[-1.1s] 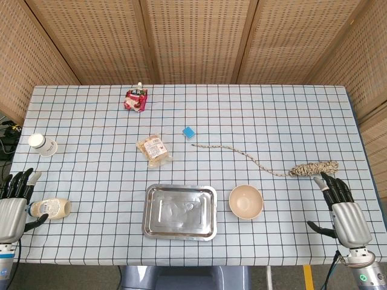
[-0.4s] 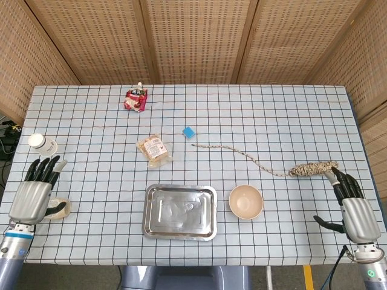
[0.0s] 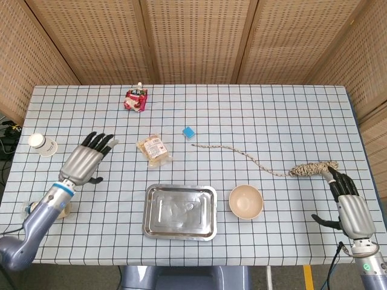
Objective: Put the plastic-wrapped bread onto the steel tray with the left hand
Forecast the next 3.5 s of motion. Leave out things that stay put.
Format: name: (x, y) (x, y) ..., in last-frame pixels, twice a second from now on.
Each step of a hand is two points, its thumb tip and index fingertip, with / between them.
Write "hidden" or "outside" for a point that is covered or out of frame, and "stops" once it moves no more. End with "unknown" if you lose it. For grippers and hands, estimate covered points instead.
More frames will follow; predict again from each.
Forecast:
plastic-wrapped bread: (154, 150) (154, 150) (154, 150) (152, 152) (158, 166) (173, 198) (178, 222) (178, 222)
left robot hand: (102, 179)/(117, 141) (131, 163)/(152, 132) (145, 164)/(165, 135) (145, 163)/(161, 139) (149, 172)/(166, 153) (162, 198)/(186, 178) (157, 208)/(183, 182) (141, 197)/(163, 164)
right robot hand: (312, 215)/(322, 172) (319, 210)/(331, 166) (323, 208)/(337, 165) (323, 208)/(337, 165) (321, 209)/(335, 165) (320, 210)/(333, 166) stops

